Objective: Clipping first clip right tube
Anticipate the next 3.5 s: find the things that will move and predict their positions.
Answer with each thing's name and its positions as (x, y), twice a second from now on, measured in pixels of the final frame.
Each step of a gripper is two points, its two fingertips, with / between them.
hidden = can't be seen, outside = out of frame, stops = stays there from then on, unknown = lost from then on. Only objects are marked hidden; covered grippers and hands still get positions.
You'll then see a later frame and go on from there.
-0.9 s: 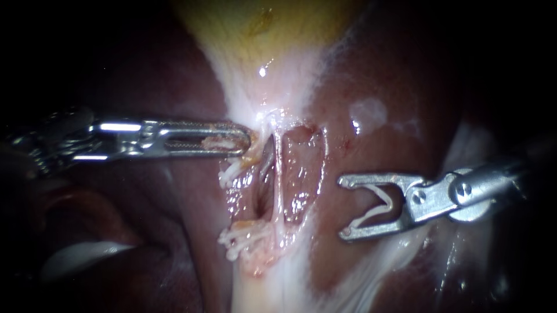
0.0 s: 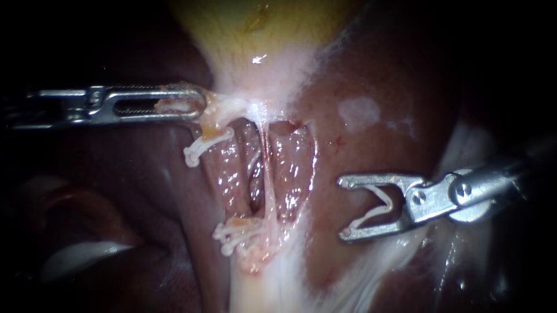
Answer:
white surgical clip: (369, 207) (365, 205) (355, 202) (319, 197) (296, 191) (277, 190) (271, 200) (264, 222)
right gripper: (339, 181)/(339, 236) (335, 178)/(335, 233) (325, 177)/(323, 230) (293, 177)/(284, 225) (272, 173)/(262, 220) (250, 175)/(241, 217) (241, 187)/(237, 227) (231, 210)/(233, 250)

